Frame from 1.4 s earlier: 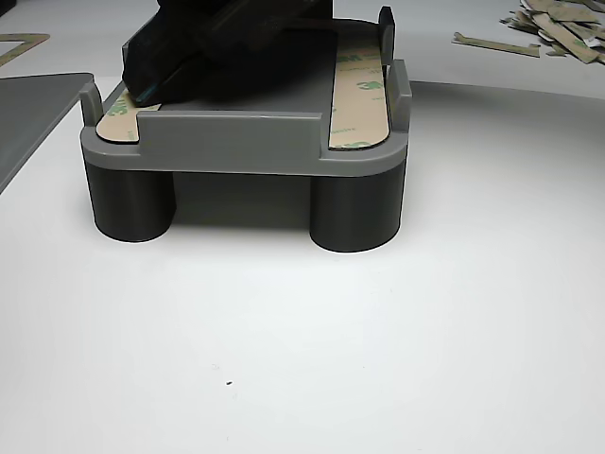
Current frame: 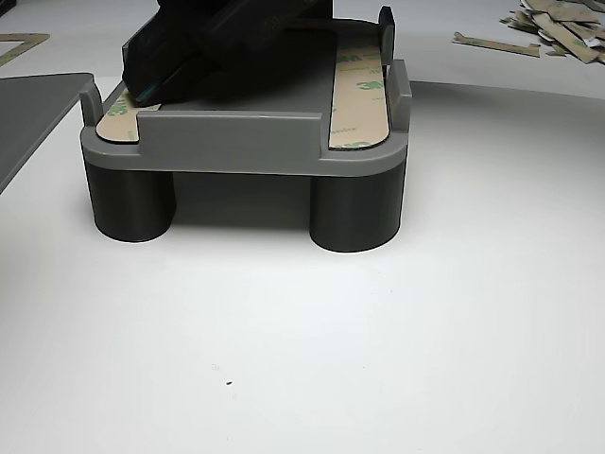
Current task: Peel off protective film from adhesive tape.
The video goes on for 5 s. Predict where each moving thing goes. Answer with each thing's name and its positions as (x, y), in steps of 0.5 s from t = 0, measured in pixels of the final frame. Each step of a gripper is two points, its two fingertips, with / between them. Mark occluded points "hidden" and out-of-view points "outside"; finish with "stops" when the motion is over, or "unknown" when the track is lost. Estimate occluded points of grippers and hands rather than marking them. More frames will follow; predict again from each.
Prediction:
left gripper: outside outside outside (72, 152)/(81, 147) (78, 155)/(88, 149) (84, 157)/(95, 151) (85, 161)/(96, 155) (86, 164)/(97, 158) (87, 167)/(97, 161) stops

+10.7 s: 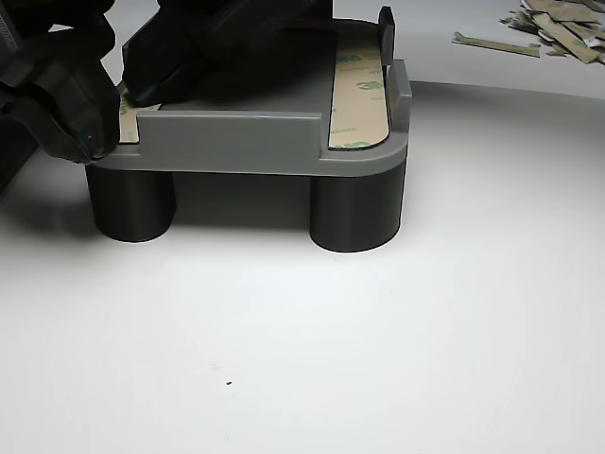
left gripper: (89, 163)/(99, 157) (89, 165)/(99, 159) (90, 162)/(100, 156) (91, 157)/(102, 152) (93, 154)/(103, 149) (94, 150)/(105, 145) (97, 149)/(108, 144) (101, 149)/(111, 144) (99, 147)/(110, 143) (91, 145)/(101, 139) (91, 138)/(101, 132)

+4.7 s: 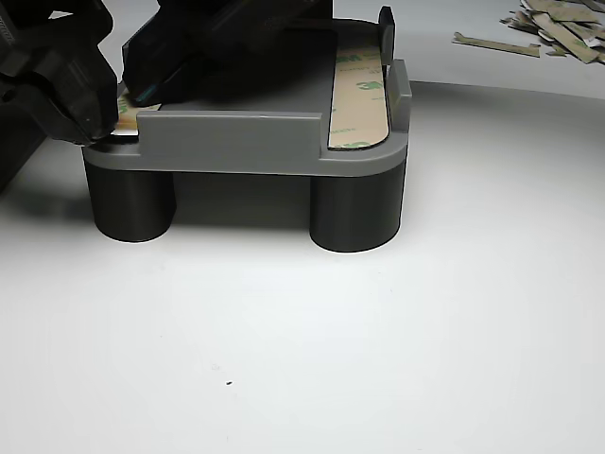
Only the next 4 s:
left gripper: (87, 144)/(97, 138) (94, 134)/(104, 129) (95, 136)/(106, 130) (97, 137)/(107, 132) (92, 135)/(103, 129) (84, 129)/(94, 124) (75, 124)/(86, 118) outside outside

